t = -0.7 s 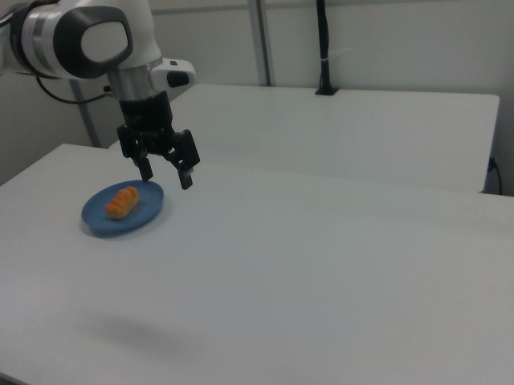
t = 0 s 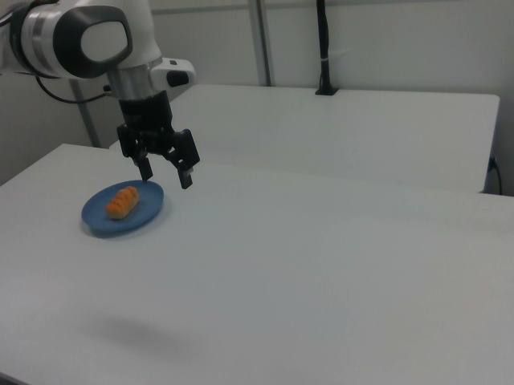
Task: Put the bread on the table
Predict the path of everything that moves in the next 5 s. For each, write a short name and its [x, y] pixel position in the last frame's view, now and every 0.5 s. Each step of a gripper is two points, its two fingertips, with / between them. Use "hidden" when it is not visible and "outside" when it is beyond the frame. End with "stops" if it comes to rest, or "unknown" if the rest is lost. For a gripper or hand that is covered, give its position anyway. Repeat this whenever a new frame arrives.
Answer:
golden bread roll: [122, 203] [122, 203] [122, 203] [122, 203] [122, 203] [122, 203] [122, 203] [120, 197] [117, 185] [114, 173] [139, 184]
gripper: [187, 186]/[151, 179] [162, 171]/[128, 165] [136, 173]/[108, 167] [134, 175]/[107, 169] [131, 184]/[105, 179] [135, 198]/[112, 193] [138, 200]/[115, 196] [136, 206]/[119, 203] [129, 190]/[119, 188] [125, 174]/[115, 172] [150, 182]/[139, 180]

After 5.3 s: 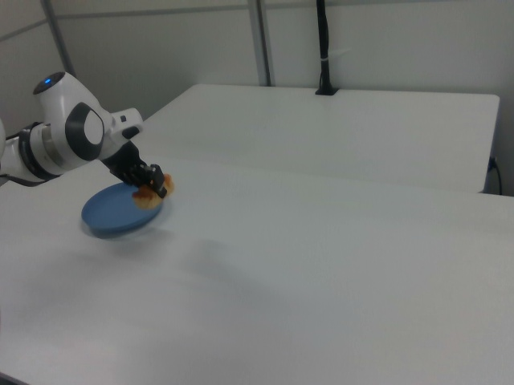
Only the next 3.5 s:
golden bread roll: [153, 191] [161, 219] [167, 248] [153, 274] [140, 300] [133, 314] stops
gripper: [165, 195]/[154, 194] [175, 219]/[160, 217] [180, 256]/[165, 253] [171, 297]/[154, 294] [155, 309]/[139, 304] [150, 321]/[124, 313] [155, 298]/[122, 289] [156, 221]/[123, 214]

